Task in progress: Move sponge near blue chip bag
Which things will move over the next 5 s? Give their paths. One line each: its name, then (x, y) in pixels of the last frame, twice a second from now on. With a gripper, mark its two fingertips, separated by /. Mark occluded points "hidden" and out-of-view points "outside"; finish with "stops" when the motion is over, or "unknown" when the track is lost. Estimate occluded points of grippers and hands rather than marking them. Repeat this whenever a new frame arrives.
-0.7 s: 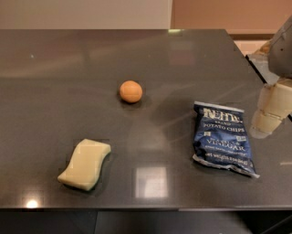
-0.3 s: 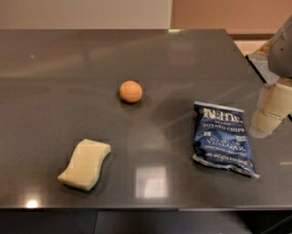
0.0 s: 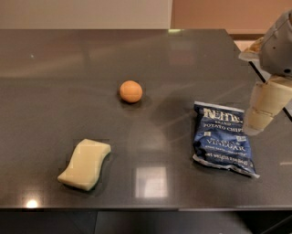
yellow sponge: (85, 165) (85, 165) (85, 165) (85, 165) (85, 165) (85, 165) (85, 165) (84, 162) (82, 154) (85, 139) (107, 103)
robot gripper: (240, 57)/(249, 132) (201, 63)/(217, 132) (162, 75)/(187, 139) (127, 89)/(161, 148) (98, 102)/(141, 154) (77, 116)/(125, 162) (73, 126)/(118, 165) (74, 132)/(111, 162) (79, 129)/(105, 150) (88, 117)/(106, 132) (111, 82)/(127, 99)

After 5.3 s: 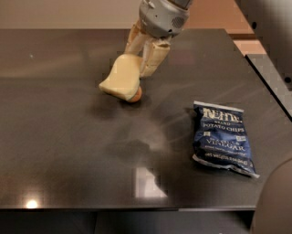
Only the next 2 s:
yellow sponge: (124, 77) (153, 67) (177, 74) (195, 87) (203, 101)
robot gripper: (129, 58)/(144, 75) (159, 48)/(173, 67) (183, 57)/(196, 75) (200, 70)/(212, 87) (208, 84)/(221, 101)

